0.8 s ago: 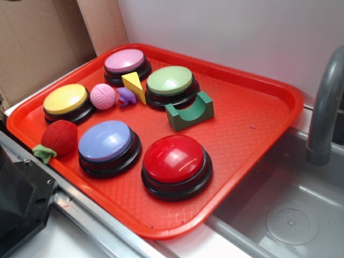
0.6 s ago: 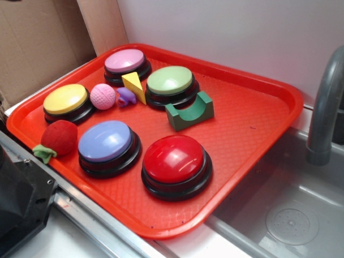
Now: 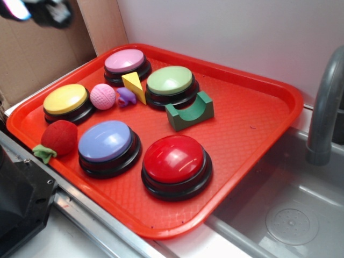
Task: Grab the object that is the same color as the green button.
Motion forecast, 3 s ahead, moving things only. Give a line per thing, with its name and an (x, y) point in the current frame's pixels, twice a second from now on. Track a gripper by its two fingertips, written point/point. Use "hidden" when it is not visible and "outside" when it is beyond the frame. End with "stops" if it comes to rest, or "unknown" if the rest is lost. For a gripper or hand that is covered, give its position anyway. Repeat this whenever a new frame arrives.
green arch block: (190, 113) (190, 113) (188, 114) (187, 115) (185, 116) (163, 83) (140, 50)
robot's right gripper: (35, 23)/(68, 27) (105, 57)/(143, 56) (148, 85)/(186, 87) (171, 112)/(208, 118) (180, 123)/(212, 129) (173, 125)/(200, 130) (147, 72)/(172, 77)

